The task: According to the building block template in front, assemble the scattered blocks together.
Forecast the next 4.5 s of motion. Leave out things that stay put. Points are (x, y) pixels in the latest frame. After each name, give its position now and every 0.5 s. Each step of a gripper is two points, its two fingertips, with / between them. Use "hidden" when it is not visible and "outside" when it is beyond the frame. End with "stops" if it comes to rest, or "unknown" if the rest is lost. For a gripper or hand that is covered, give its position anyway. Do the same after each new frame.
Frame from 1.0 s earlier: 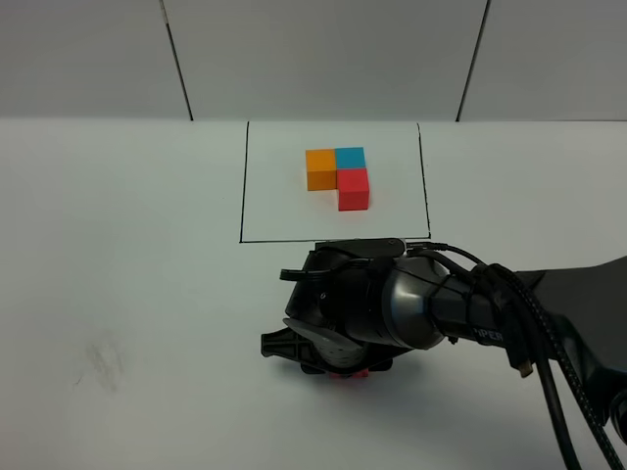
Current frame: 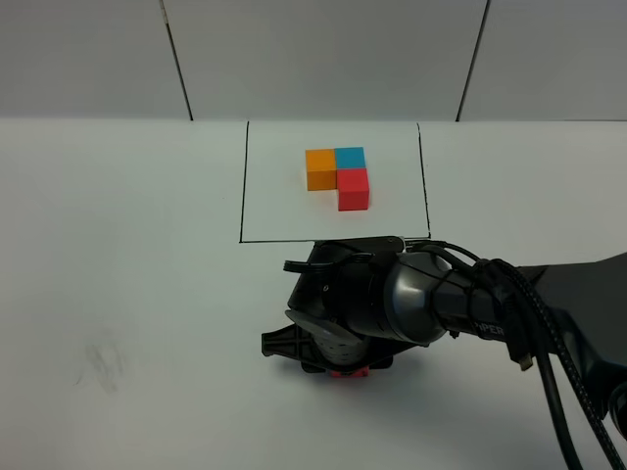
black robot gripper: (328, 357)/(370, 355) (326, 355)/(368, 353) (323, 353)/(368, 350) (318, 338)/(382, 329) (364, 259)/(376, 233) (390, 214)/(372, 180) outside outside outside outside

